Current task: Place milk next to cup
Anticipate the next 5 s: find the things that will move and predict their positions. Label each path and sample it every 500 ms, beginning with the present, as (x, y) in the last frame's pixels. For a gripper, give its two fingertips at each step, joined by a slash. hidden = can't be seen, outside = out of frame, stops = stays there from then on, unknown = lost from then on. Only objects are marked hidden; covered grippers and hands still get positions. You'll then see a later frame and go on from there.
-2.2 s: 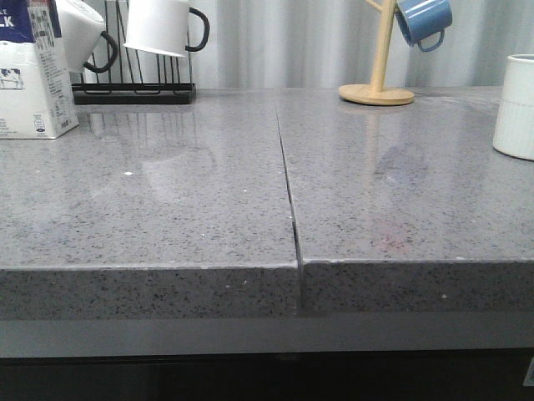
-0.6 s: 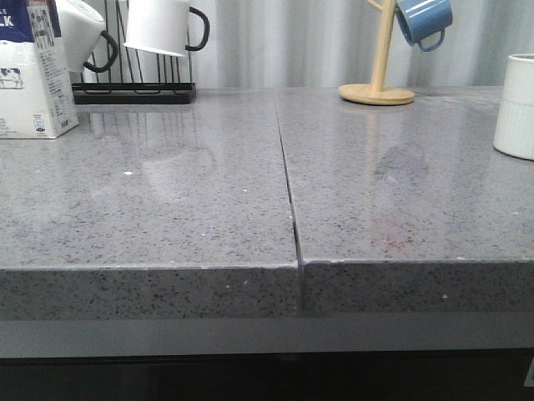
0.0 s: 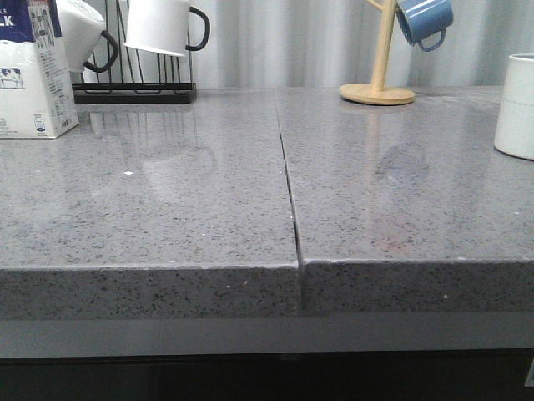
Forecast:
white HOME mug: (529, 108) (529, 108) (529, 108) (529, 101) (529, 83) (456, 54) (351, 61) (313, 82) (312, 93) (311, 104) (311, 109)
robot's right gripper: outside outside outside outside outside (518, 62)/(521, 62) (369, 59)/(371, 59) (346, 93)/(349, 93) (335, 99)/(353, 99) (362, 88)/(382, 87) (454, 60)/(454, 60)

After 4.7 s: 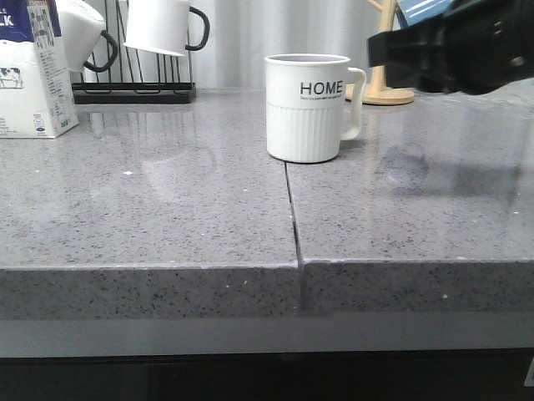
robot's left gripper: outside outside outside outside outside outside outside outside/(20, 3) outside/(12, 15) outside/(20, 2) outside/(43, 12)
robot's right gripper: (390, 75)/(406, 75) (515, 15)/(515, 15) outside stops

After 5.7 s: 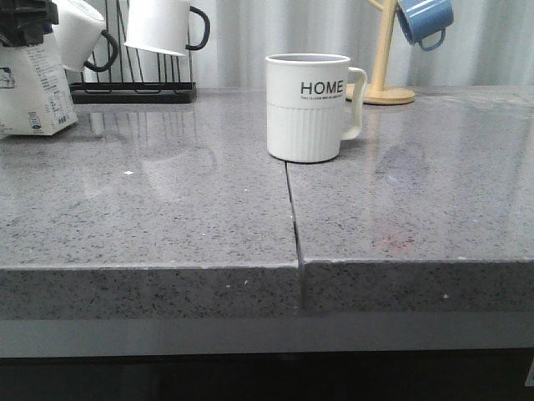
blue and white milk carton: (27, 64) (72, 65) (116, 66) (159, 69) (195, 73) (205, 74) stops
robot's left gripper: (9, 21)/(32, 17) (12, 3)/outside outside outside outside outside outside outside outside outside outside

